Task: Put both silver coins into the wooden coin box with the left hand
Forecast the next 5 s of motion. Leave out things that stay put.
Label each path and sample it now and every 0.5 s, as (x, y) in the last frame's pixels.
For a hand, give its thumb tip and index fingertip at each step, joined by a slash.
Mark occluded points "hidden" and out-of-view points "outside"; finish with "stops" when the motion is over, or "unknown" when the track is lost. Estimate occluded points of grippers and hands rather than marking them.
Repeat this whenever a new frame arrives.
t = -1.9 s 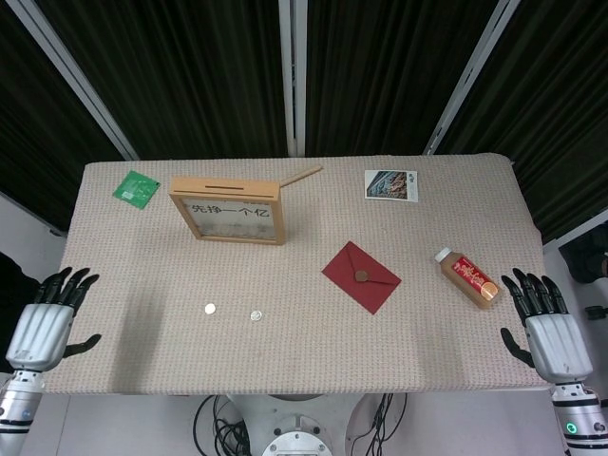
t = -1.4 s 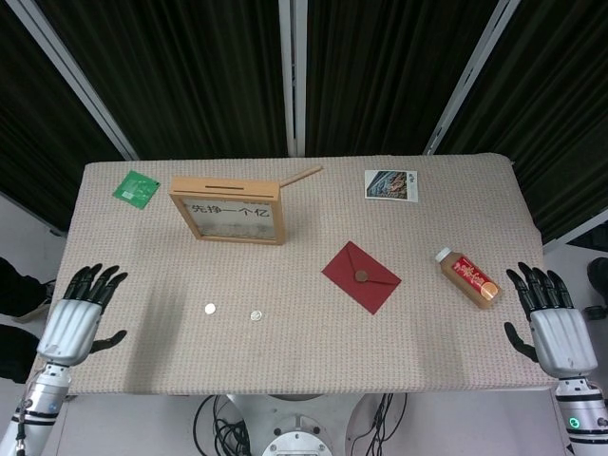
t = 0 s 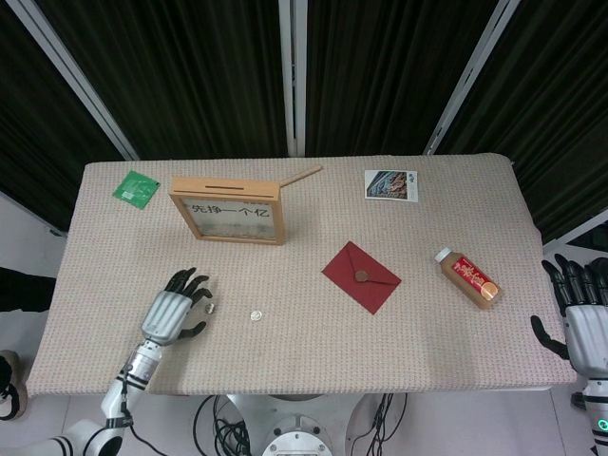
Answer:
silver coin: (210, 309) (210, 309) (210, 309) (210, 309) (210, 309) (210, 309) (210, 309) (211, 307) (209, 305) (207, 302) (195, 276)
left robot hand: (204, 324)/(211, 295) (207, 322)/(211, 306) (208, 320)/(211, 309) (207, 318)/(211, 310) (208, 316)/(212, 309) (210, 314)/(213, 307) (212, 311)/(215, 304) (213, 310)/(216, 297) (211, 308)/(212, 300) (208, 304)/(209, 300) (196, 278)/(197, 274)

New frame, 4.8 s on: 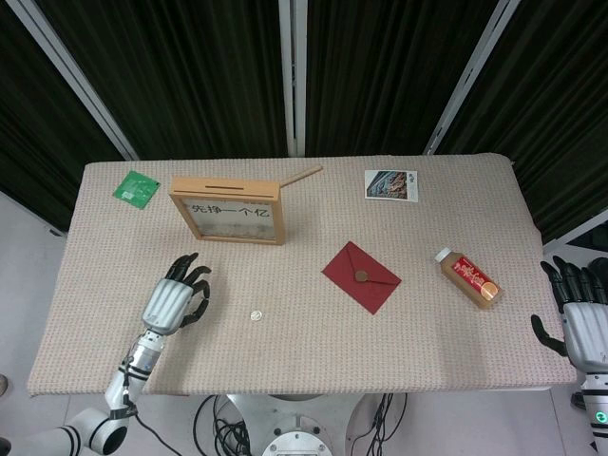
silver coin: (205, 299) (180, 241) (215, 195) (223, 186) (224, 187) hidden hidden hidden hidden hidden hidden
left robot hand: (206, 301)/(207, 296) (181, 244)/(182, 239) (216, 198)/(216, 192) (224, 189)/(225, 182) (225, 189)/(226, 183) (226, 184)/(234, 145) (217, 267)/(226, 242) (215, 317)/(225, 298) (235, 329)/(245, 309) (252, 328)/(263, 307) (251, 325)/(261, 309)

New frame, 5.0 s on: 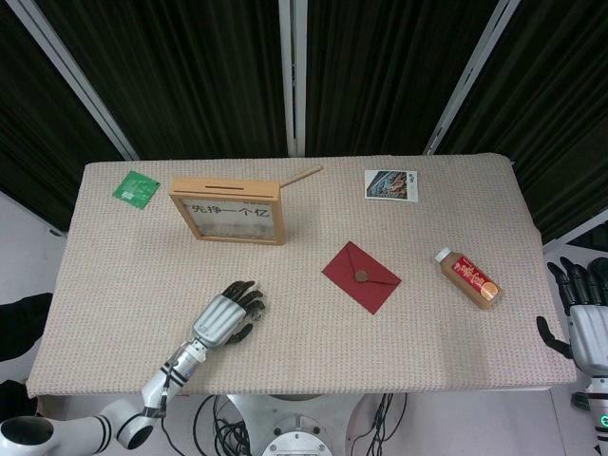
silver coin: (256, 315) (256, 315) (256, 315) (256, 315) (257, 313) (256, 311) (255, 307) (226, 275) (190, 217) (201, 187) (214, 184)
left robot hand: (251, 325)/(261, 309) (250, 325)/(257, 316) (251, 323)/(256, 316) (253, 320)/(258, 313) (256, 316)/(261, 303) (255, 313)/(258, 306) (255, 309)/(257, 304) (227, 277)/(227, 272) (191, 220)/(191, 214) (202, 190)/(203, 184) (215, 187)/(216, 182)

